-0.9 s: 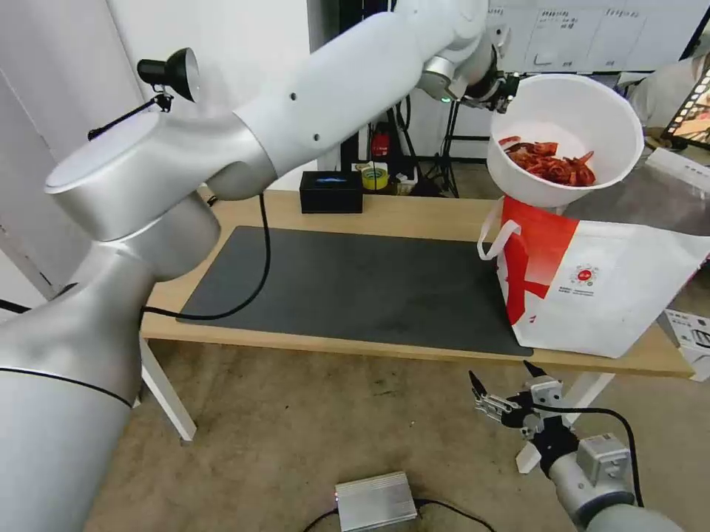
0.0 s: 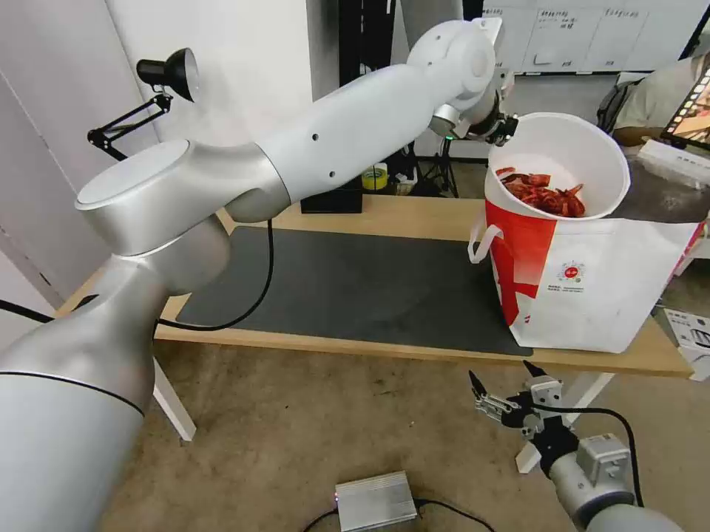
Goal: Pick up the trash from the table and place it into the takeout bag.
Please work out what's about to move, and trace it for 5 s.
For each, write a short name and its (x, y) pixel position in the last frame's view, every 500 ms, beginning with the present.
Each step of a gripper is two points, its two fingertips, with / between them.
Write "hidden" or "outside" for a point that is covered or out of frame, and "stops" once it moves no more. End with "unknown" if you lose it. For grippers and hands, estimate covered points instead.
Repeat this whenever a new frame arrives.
white bowl of crayfish shells: (558, 173) (558, 175) (558, 162) (549, 166) (540, 171) (534, 169) (528, 166) (528, 166) (535, 177) (525, 198) (536, 225)
red and white takeout bag: (592, 252) (592, 252) (596, 254) (592, 252) (588, 250) (585, 249) (584, 248) (584, 247) (582, 247) (580, 244) (595, 253)
robot's left gripper: (502, 142)/(502, 142) (502, 146)/(502, 146) (503, 131)/(503, 131) (501, 130)/(501, 130) (486, 143)/(486, 143) (489, 131)/(489, 131) (478, 130)/(478, 130) (484, 135)/(484, 135) (499, 138)/(499, 138) (496, 138)/(512, 147) (484, 129)/(527, 152)

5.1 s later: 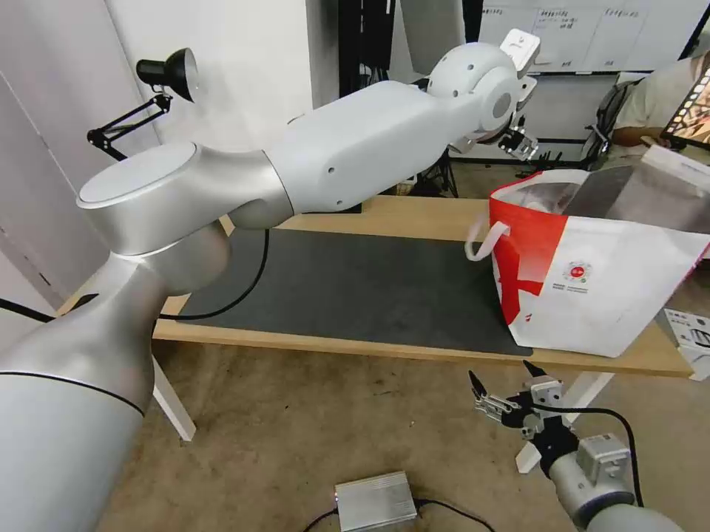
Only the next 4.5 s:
robot's left gripper: (481, 129)/(528, 153) (481, 133)/(530, 157) (415, 152)/(463, 173) (382, 188)/(428, 206) (315, 224)/(361, 236) (243, 244)/(292, 252) (213, 273)/(264, 277) (198, 325)/(249, 327) (197, 343)/(249, 345) (197, 353)/(249, 355)

